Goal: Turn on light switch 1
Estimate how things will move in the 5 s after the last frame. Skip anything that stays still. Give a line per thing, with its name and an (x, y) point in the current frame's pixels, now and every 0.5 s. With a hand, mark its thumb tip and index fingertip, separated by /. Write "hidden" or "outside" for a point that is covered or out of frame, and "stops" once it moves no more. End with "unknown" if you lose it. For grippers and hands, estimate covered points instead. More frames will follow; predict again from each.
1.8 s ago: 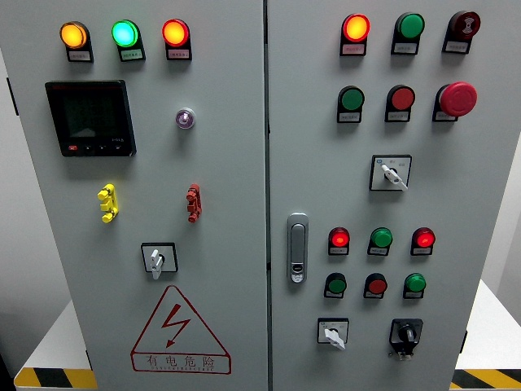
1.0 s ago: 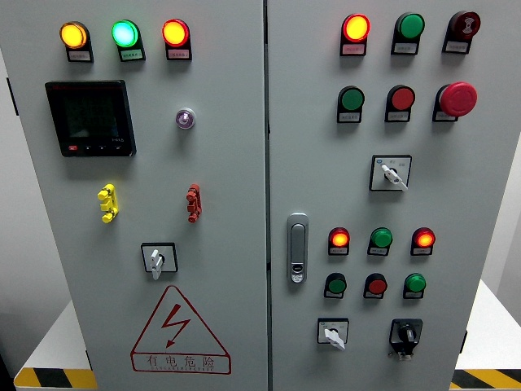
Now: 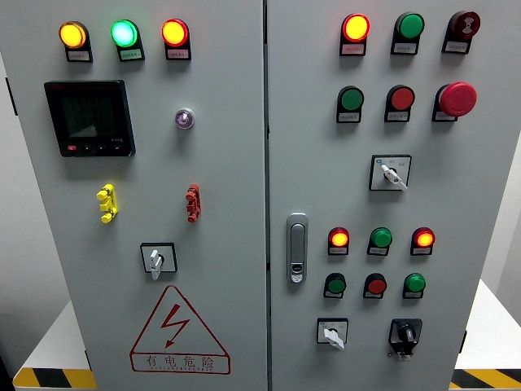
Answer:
grey robot hand: outside outside outside (129, 389)/(124, 376) (141, 365)/(133, 355) (154, 331)/(147, 328) (156, 303)/(150, 307) (153, 281)/(146, 288) (156, 270)/(147, 278) (159, 264)/(150, 271) (166, 263)/(151, 271)

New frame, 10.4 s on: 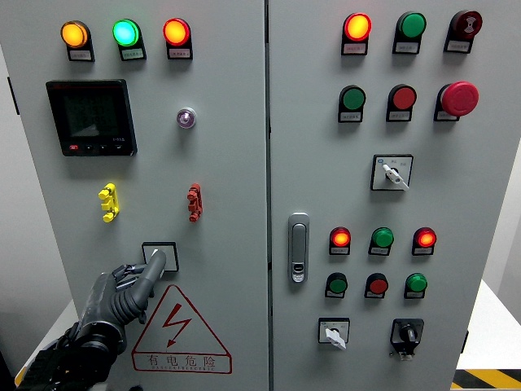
grey robot hand: (160, 254)/(152, 267) (160, 254)/(152, 267) (159, 254)/(152, 267) (158, 254)/(152, 267) (157, 256)/(151, 267) (153, 256)/(149, 269) (152, 255)/(148, 269) (160, 253)/(148, 269) (169, 254)/(150, 272) (166, 269)/(152, 283) (151, 320)/(149, 325)

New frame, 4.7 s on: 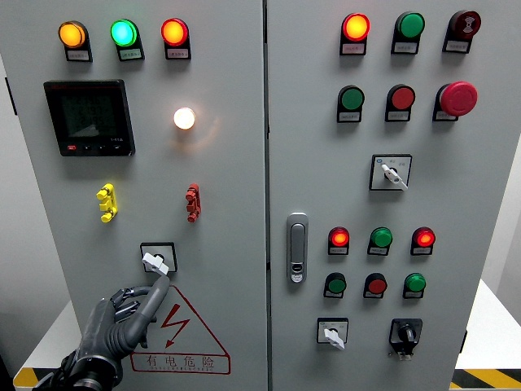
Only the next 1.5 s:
grey robot hand: (164, 279)/(152, 290) (142, 349)/(147, 350) outside outside

